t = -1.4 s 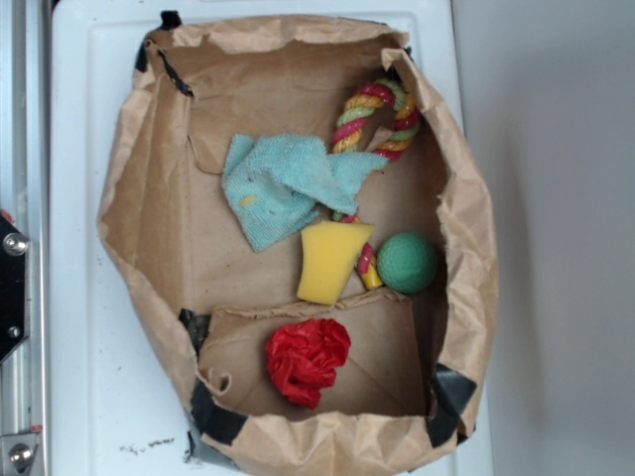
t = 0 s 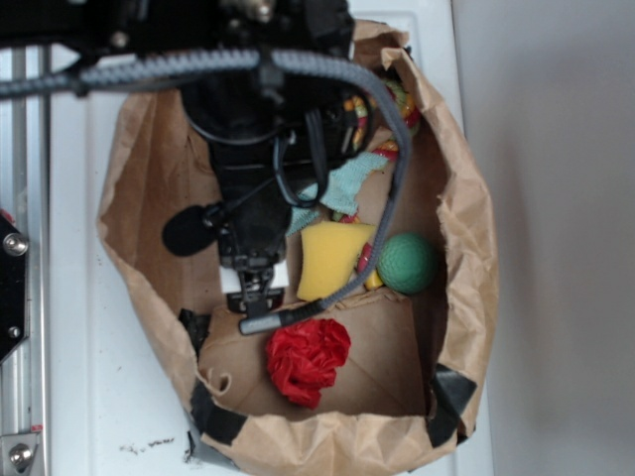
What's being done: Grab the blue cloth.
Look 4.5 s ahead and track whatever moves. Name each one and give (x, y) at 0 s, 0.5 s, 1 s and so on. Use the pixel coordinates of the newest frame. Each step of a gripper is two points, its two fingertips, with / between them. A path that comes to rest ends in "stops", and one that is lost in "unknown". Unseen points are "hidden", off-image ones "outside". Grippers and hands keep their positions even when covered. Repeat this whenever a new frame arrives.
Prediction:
blue cloth: (293, 186) (293, 186) (293, 186) (293, 186) (293, 187) (293, 189) (296, 194) (281, 196) (254, 197) (256, 171)
yellow sponge: (331, 259) (331, 259) (331, 259) (331, 259) (343, 260) (354, 259) (350, 246) (344, 250) stops
robot's right gripper: (287, 157)/(301, 262) (289, 149)/(303, 253) (298, 143)/(314, 244) (290, 138)/(303, 228) (307, 154)/(321, 240) (330, 157)/(348, 238) (338, 177)/(347, 214) (314, 174)/(321, 200) (288, 162)/(295, 193) (290, 136)/(299, 172)

